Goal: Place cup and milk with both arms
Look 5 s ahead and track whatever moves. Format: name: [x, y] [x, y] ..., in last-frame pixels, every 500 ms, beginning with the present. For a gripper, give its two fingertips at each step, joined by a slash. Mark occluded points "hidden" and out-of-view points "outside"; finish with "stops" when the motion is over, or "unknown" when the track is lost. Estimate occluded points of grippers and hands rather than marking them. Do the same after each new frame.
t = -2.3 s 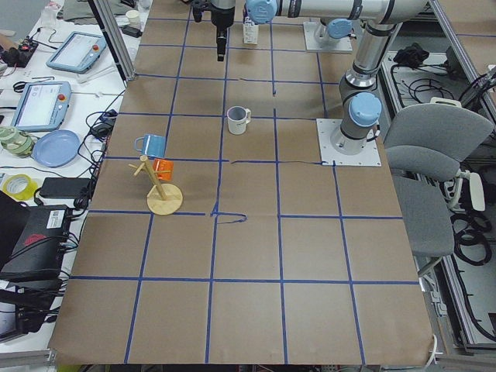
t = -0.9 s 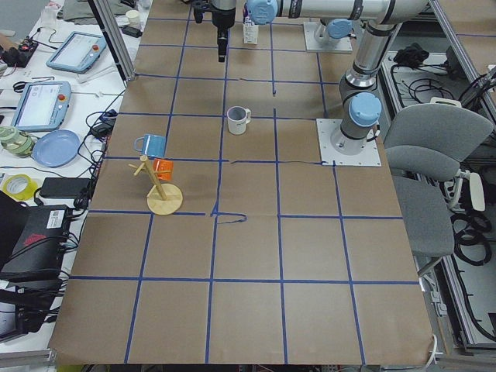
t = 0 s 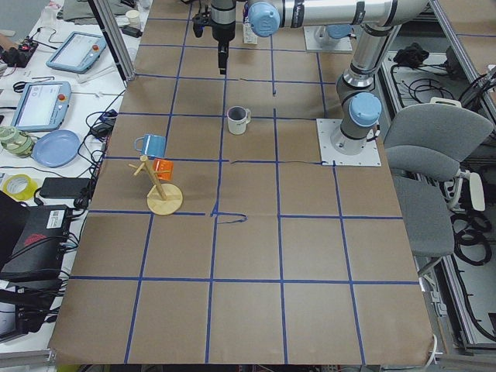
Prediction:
white mug: [238, 120] [238, 120] [238, 120] [238, 120] [238, 120] [225, 105] [210, 88] [194, 70] [189, 61] [193, 60] [202, 65]
left gripper: [222, 74]/[223, 69] [230, 97]/[230, 91] [237, 121]/[237, 114] [238, 126]/[238, 119] [236, 126]/[236, 119] [223, 109]/[223, 103] [207, 92]/[207, 86] [192, 74]/[192, 68] [187, 65]/[187, 60] [192, 64]/[192, 59] [200, 69]/[200, 64]

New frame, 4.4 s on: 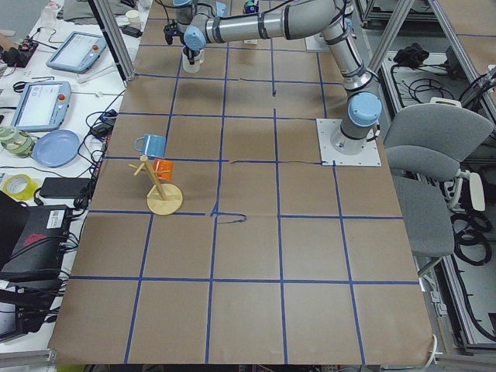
white mug: [192, 60] [201, 64] [209, 69] [216, 71] [221, 71] stops
left gripper: [191, 64]/[191, 58] [199, 68]/[199, 63] [207, 73]/[208, 68] [214, 75]/[215, 69] [219, 75]/[219, 69] [218, 72]/[218, 67] [216, 70]/[217, 64] [210, 61]/[211, 56] [210, 58]/[210, 52] [214, 58]/[215, 52] [218, 58]/[218, 53]

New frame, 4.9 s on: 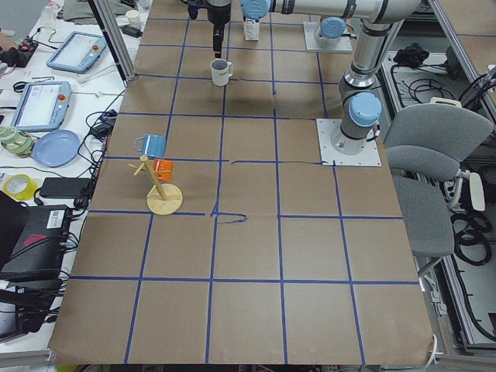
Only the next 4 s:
blue and white milk carton: [251, 20] [237, 20] [223, 20] [224, 33] [224, 44] stops
right gripper: [251, 6]/[251, 2] [237, 6]/[237, 2] [222, 6]/[222, 2] [223, 19]/[223, 14] [223, 30]/[223, 24] [224, 32]/[224, 25] [222, 21]/[222, 14] [221, 14]/[221, 8] [221, 13]/[221, 7]

